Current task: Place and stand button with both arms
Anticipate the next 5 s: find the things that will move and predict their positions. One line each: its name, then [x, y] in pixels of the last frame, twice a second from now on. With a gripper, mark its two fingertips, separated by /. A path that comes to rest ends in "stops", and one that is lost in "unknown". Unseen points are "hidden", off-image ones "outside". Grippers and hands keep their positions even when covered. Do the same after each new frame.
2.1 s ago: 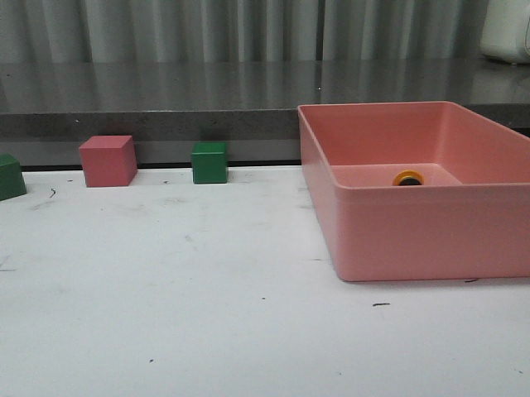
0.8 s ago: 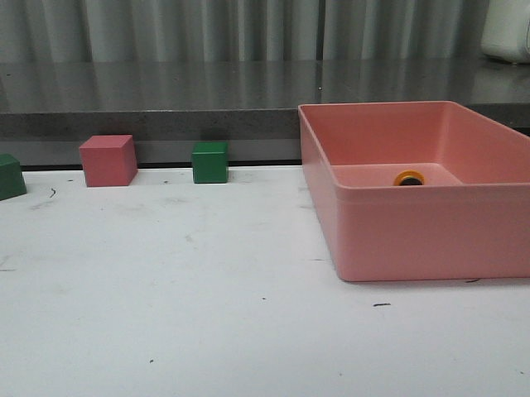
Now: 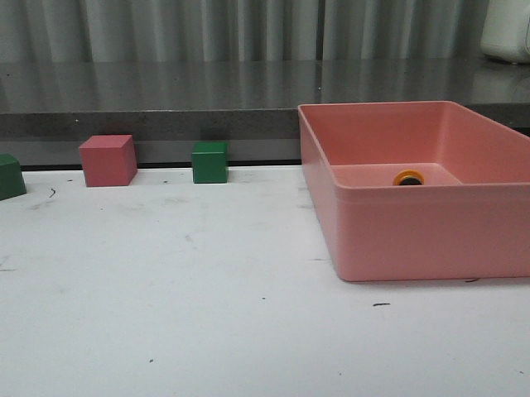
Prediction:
yellow-capped push button: [416, 194] [416, 194] [416, 194] [416, 194] [416, 194] [416, 194] [416, 194] [417, 195] [421, 195] [429, 162] [358, 70]
robot's right gripper: outside outside outside outside outside [436, 120]/[493, 118] [390, 165]/[440, 164] [392, 194]/[441, 194] [403, 206]/[434, 206] [408, 175]/[440, 175] [338, 79]/[372, 79]

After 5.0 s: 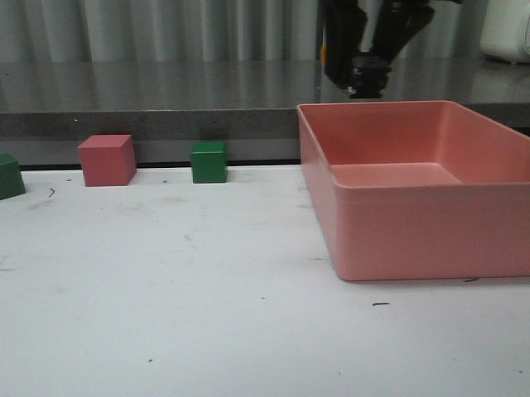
yellow-capped push button: [357, 68] [204, 139] [150, 232] [148, 251] [151, 256] stops
robot's right gripper: [335, 78]/[370, 78] [174, 151]/[220, 150] [128, 243]/[171, 244] [128, 261]/[168, 263] [126, 260]/[176, 263] [134, 149]/[190, 146] [246, 84]/[298, 79] outside outside stops

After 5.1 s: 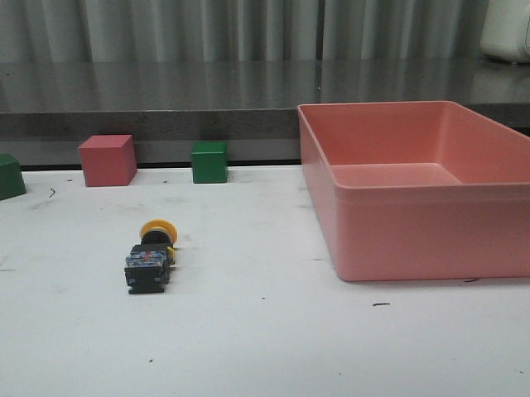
yellow-capped push button: [152, 256] [152, 256] [152, 256] [152, 256] [150, 257] [140, 243] [101, 174] hidden hidden [1, 145] [22, 172]
robot's left gripper: outside outside [71, 182]/[125, 179] [125, 235]/[176, 235] [133, 256]/[182, 255] [139, 261]/[170, 261] [107, 179]/[137, 181] outside/[12, 152] outside outside [17, 144]/[47, 143]

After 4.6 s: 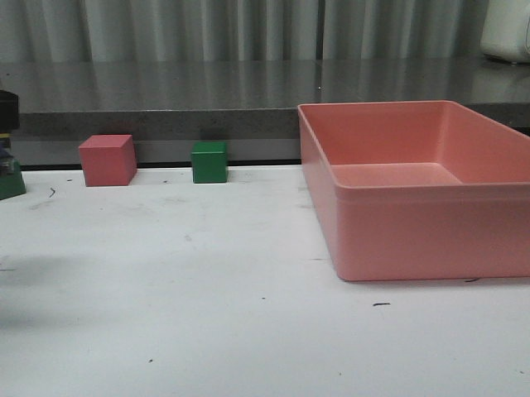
yellow-capped push button: [1, 145] [30, 183] [53, 215] [54, 223] stops
robot's left gripper: outside/[12, 115] [33, 167]/[62, 167] [56, 208]/[83, 209] [58, 211]/[94, 212] [30, 189]/[72, 190] outside outside outside stops

